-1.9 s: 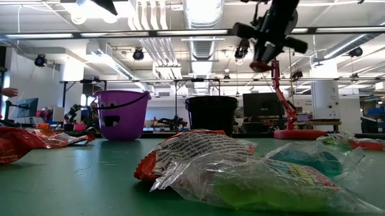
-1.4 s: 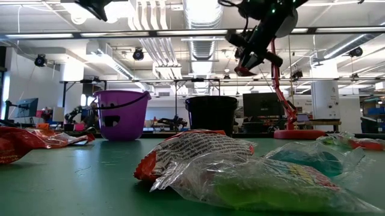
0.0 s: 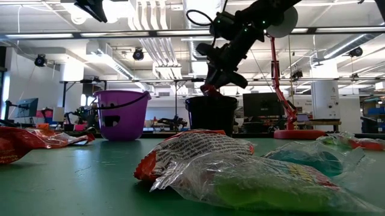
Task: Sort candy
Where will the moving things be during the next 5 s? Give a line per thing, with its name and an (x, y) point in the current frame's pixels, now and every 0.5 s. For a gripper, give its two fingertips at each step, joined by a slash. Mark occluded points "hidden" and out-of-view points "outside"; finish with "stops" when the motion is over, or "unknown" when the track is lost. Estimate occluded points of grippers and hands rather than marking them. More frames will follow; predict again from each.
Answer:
white and red candy packet: (58, 139) (58, 139) (58, 139) (58, 139) (58, 139) (58, 139) (58, 139) (58, 140) (57, 137) (60, 122) (76, 87)
robot's left gripper: (102, 20)/(106, 21) (102, 19)/(105, 20) (103, 23)/(105, 22) (97, 23)/(97, 17) (70, 58)/(73, 52) (59, 87)/(69, 78) (63, 113)/(77, 106) (56, 134)/(71, 131) (58, 145)/(67, 145) (70, 121)/(70, 121) (100, 81)/(100, 81)
robot's right gripper: (204, 90)/(207, 92) (199, 77)/(205, 83) (198, 64)/(203, 71) (198, 61)/(203, 68) (197, 61)/(203, 68) (197, 59)/(203, 66) (200, 57)/(205, 64) (201, 54)/(206, 61) (202, 50)/(207, 58) stops

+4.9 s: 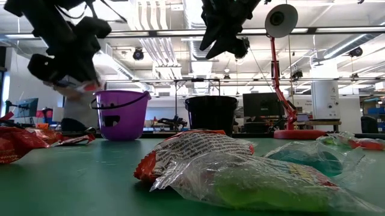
white and red candy packet: (73, 88) (84, 82) (95, 76) hidden hidden hidden hidden hidden hidden hidden hidden
robot's left gripper: (97, 86)/(97, 86) (104, 78)/(104, 78) (112, 75)/(112, 75) (111, 81)/(116, 78) (123, 55)/(127, 49) (110, 49)/(113, 44) (104, 48)/(106, 43) (98, 46)/(98, 40) (95, 44)/(96, 39) stops
robot's right gripper: (202, 50)/(207, 58) (201, 50)/(206, 57) (201, 49)/(205, 57) (201, 52)/(206, 59) (208, 51)/(213, 59) (225, 54)/(233, 61) (209, 84)/(221, 90) (205, 126)/(218, 128) (216, 136)/(228, 135) (221, 147)/(229, 146) (216, 123)/(217, 123)

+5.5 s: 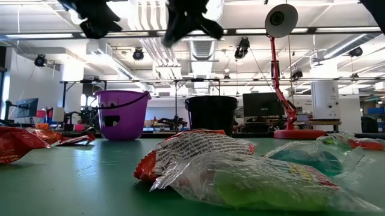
small pale candy in clear wrapper: (167, 43) (163, 28) (159, 26) (159, 28) (156, 31) (141, 50) (125, 69) (119, 76) hidden hidden hidden
robot's left gripper: (122, 29)/(121, 21) (144, 29)/(144, 21) (158, 29)/(158, 20) (162, 28)/(162, 24) (162, 25)/(162, 25) (152, 41)/(152, 41) (123, 72)/(123, 72) (120, 74)/(120, 74) (117, 76)/(119, 74) (106, 61)/(107, 58) (86, 49)/(87, 43)
robot's right gripper: (167, 45)/(168, 46) (164, 30)/(164, 30) (159, 27)/(159, 27) (159, 27)/(159, 27) (159, 28)/(160, 28) (166, 26)/(173, 32) (193, 34)/(199, 39) (215, 39)/(221, 43) (229, 30)/(236, 33) (234, 38)/(241, 41) (217, 35)/(224, 40)

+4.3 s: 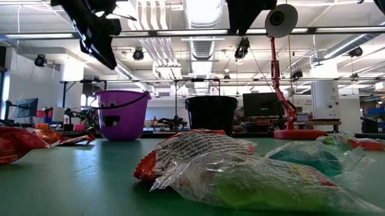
robot's left gripper: (113, 67)/(115, 65) (91, 55)/(91, 50) (83, 43)/(83, 38) (79, 42)/(79, 36) (77, 38)/(75, 33) (77, 42)/(77, 36) (67, 28)/(65, 18) (83, 23)/(80, 14) (71, 28)/(68, 19) (21, 67)/(20, 50) (26, 87)/(31, 71)
robot's right gripper: (235, 34)/(241, 37) (225, 37)/(232, 41) (200, 30)/(208, 36) outside/(158, 9) (108, 9)/(118, 26) (92, 29)/(99, 46) (94, 28)/(101, 45) (126, 24)/(133, 36) (181, 22)/(187, 29) (197, 15)/(203, 21) (206, 20)/(212, 26)

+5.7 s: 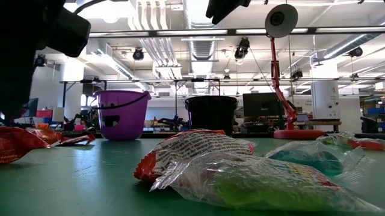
red wrapped chocolate bar: (16, 145) (19, 116) (23, 87) (53, 72) (100, 66) (148, 61) (171, 68) (190, 79) hidden hidden hidden
robot's left gripper: (5, 120)/(12, 108) outside outside (85, 51)/(85, 51) (137, 48)/(137, 48) (155, 57)/(155, 57) (181, 68)/(181, 68) (191, 77)/(191, 77) (199, 80)/(199, 78) (184, 73)/(183, 69) (165, 58)/(164, 53)
robot's right gripper: (210, 18)/(214, 24) (211, 12)/(215, 19) (221, 13)/(224, 19) (223, 8)/(226, 13) (226, 32)/(230, 33) (231, 47)/(237, 47) (235, 53)/(242, 53) (242, 56)/(249, 55) (242, 56)/(249, 55) (254, 56)/(262, 55) (269, 49)/(279, 50)

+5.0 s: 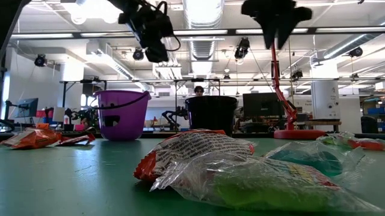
small green candy in clear wrapper: (340, 139) (340, 139) (340, 139) (340, 139) (340, 139) (340, 139) (338, 137) (330, 124) (278, 86) (226, 48) (193, 23)
robot's left gripper: (165, 58)/(164, 53) (151, 34)/(150, 28) (141, 22)/(140, 16) (132, 16)/(130, 9) (124, 53)/(122, 48) (123, 55)/(122, 50) (123, 55)/(122, 50) (122, 55)/(121, 50) (134, 44)/(132, 39) (152, 34)/(151, 27) (159, 26)/(158, 18)
robot's right gripper: (269, 49)/(279, 50) (323, 62)/(336, 60) (330, 92)/(344, 91) (328, 106)/(345, 106) (332, 113)/(351, 111) (344, 137)/(364, 132) (349, 144)/(358, 142) (336, 126)/(337, 126) (253, 73)/(253, 73) (206, 37)/(206, 38) (193, 31)/(193, 31)

